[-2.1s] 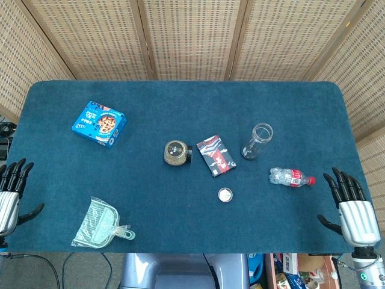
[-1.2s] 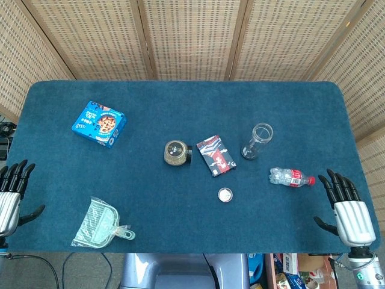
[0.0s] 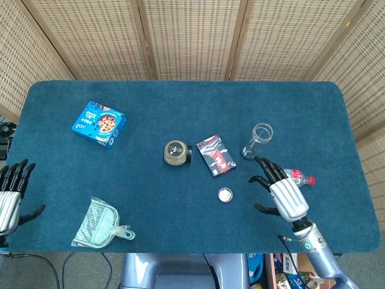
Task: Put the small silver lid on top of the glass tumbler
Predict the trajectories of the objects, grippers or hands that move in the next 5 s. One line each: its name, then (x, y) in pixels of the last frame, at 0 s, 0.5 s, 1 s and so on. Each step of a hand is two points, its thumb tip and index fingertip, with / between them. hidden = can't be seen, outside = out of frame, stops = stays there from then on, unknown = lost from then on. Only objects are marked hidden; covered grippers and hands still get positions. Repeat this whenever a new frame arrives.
left robot hand: (45, 205)/(35, 163) (47, 205)/(38, 163) (49, 205)/(40, 163) (51, 205)/(43, 164) (53, 206)/(46, 164) (53, 206)/(47, 164) (54, 206)/(48, 165) stops
right robot hand: (254, 205)/(249, 181) (237, 207)/(233, 188) (230, 204)/(227, 189) (226, 201)/(224, 189) (225, 200)/(223, 189) (225, 199)/(223, 189) (224, 199)/(222, 190) (223, 199)/(222, 190) (223, 198)/(223, 191) (224, 198)/(226, 191) (226, 198)/(228, 192)

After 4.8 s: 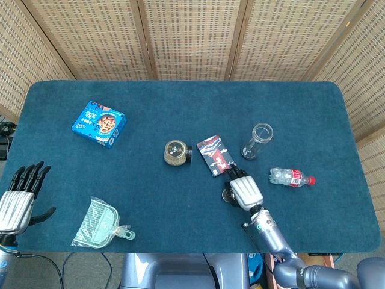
small silver lid: (229, 195) (229, 196) (233, 191) (244, 182) (252, 162) (258, 141) (260, 132) (261, 130) (262, 131) stops
right robot hand: (226, 198)/(228, 192) (226, 198)/(229, 193) (231, 194)/(233, 188) (242, 185)/(244, 178) (251, 165)/(252, 158) (259, 145)/(258, 137) (261, 135)/(260, 127) (262, 133)/(261, 125) (264, 133)/(264, 125) (266, 134)/(266, 125) (269, 134)/(267, 119)

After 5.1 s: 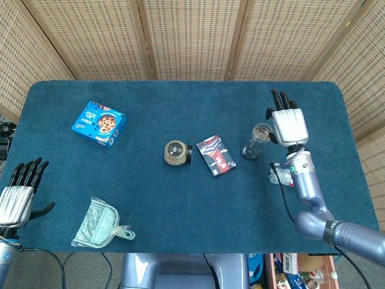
right robot hand: (269, 134)/(267, 118) (272, 134)/(268, 115) (279, 140)/(269, 127) (277, 141)/(268, 128) (276, 142)/(267, 130) (274, 144)/(265, 132) (273, 145)/(263, 134) stops

